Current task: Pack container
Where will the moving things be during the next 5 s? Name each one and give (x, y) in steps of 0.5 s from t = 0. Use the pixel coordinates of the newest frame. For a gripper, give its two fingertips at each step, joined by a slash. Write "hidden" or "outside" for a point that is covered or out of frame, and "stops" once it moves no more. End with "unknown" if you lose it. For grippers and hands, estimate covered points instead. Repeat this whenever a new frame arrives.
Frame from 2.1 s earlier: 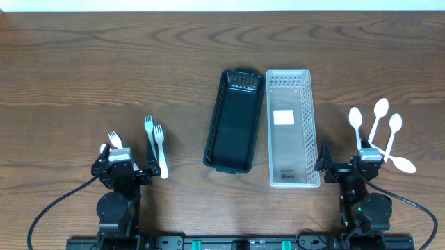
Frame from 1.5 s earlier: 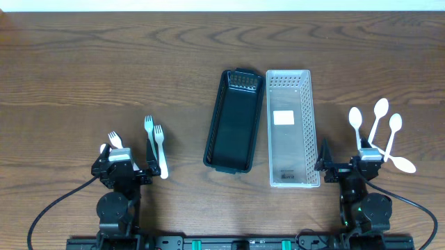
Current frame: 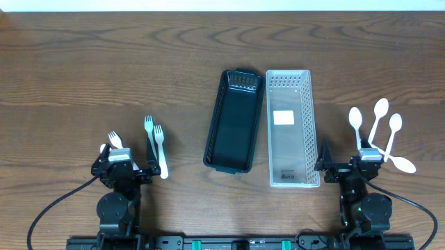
white perforated basket: (292, 128) (292, 128) (292, 128) (292, 128) (288, 128) (277, 126) (275, 126) (275, 125) (275, 122) (275, 119) (275, 117)
robot's right gripper: (325, 139)/(362, 139) (326, 134)/(365, 133) (333, 108)/(363, 111) (335, 121)/(339, 121) (304, 110)/(311, 111) (296, 102)/(306, 102) (317, 81)/(317, 81) (285, 90)/(285, 90) (275, 79)/(275, 79) (277, 67)/(277, 67) (281, 74)/(283, 74)

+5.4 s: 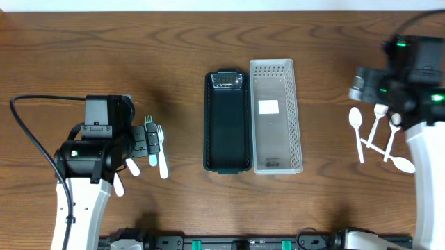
white plastic spoon: (358, 134) (358, 134) (358, 134) (355, 134) (351, 134) (343, 120) (323, 95) (299, 101) (276, 107) (267, 109) (267, 109)
robot's right gripper: (358, 80)/(396, 87) (359, 121)/(391, 127) (338, 125)/(367, 125) (339, 129)/(359, 128) (346, 132)/(351, 132) (347, 131)/(347, 131) (307, 64)/(307, 64) (272, 95)/(273, 95) (269, 91)/(287, 91) (383, 74)/(412, 90) (363, 115)/(388, 128)

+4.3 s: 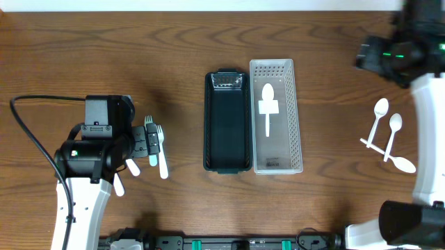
white plastic spoon: (376, 122) (376, 122) (376, 122) (373, 121) (370, 121) (368, 121) (326, 113) (275, 102) (277, 112) stops
robot's right gripper: (364, 57)/(394, 69) (367, 113)/(393, 126) (360, 114)/(384, 126) (359, 115)/(381, 126) (367, 121)/(371, 123) (369, 123)/(370, 123) (322, 71)/(322, 71) (274, 103)/(275, 103) (271, 101)/(284, 101) (402, 80)/(418, 91) (401, 125)/(414, 138)

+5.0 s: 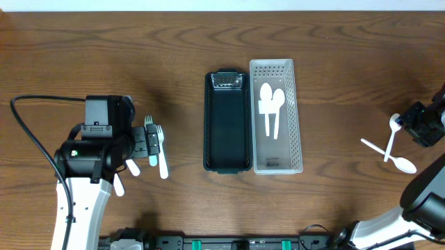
white plastic spoon: (392, 137) (392, 137) (395, 137) (396, 138) (396, 138) (394, 137) (388, 120) (311, 76) (275, 108) (278, 113) (278, 113)
robot's right gripper: (401, 125)/(414, 138) (389, 131)/(404, 144) (392, 137)/(396, 141) (393, 139)/(394, 139) (393, 139)/(394, 139) (393, 139)/(394, 139) (387, 118)/(387, 119) (307, 78)/(307, 78) (274, 108)/(274, 108) (274, 91)/(285, 91) (399, 74)/(409, 107)

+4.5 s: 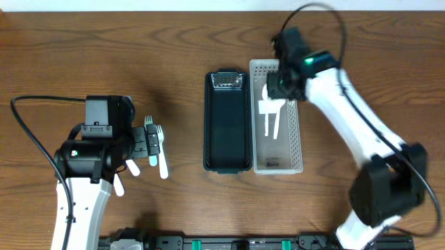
white plastic spoon: hidden hidden hidden (389, 156) (389, 156) (389, 156) (389, 156) (389, 156) (387, 156) (384, 156) (380, 157)
robot's right gripper: (274, 91)/(285, 91) (399, 74)/(409, 107) (405, 122)/(403, 152) (392, 134)/(389, 160) (388, 140)/(386, 166) (395, 144)/(392, 170) (397, 145)/(393, 170) (396, 148)/(393, 168) (393, 153)/(392, 162) (391, 157)/(391, 158) (384, 157)/(384, 157)

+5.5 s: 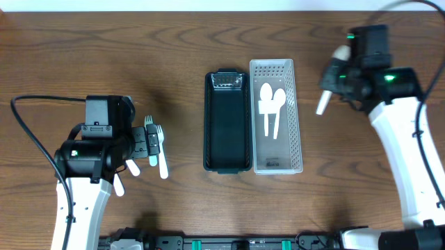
white plastic spoon: (332, 80) (282, 101) (270, 123) stops
robot's left gripper: (114, 141)/(152, 137) (114, 141)/(152, 137) (114, 141)/(152, 137) (116, 135)/(155, 132) (133, 127)/(167, 124) (134, 117)/(166, 113) (134, 127)/(165, 122) (133, 130)/(163, 125) (135, 129)/(161, 123) (142, 128)/(155, 125) (143, 128)/(154, 125)
robot's right gripper: (332, 77)/(333, 77) (281, 99)/(282, 99) (270, 106)/(285, 105) (316, 64)/(340, 67) (333, 90)/(356, 96) (332, 95)/(354, 100) stops

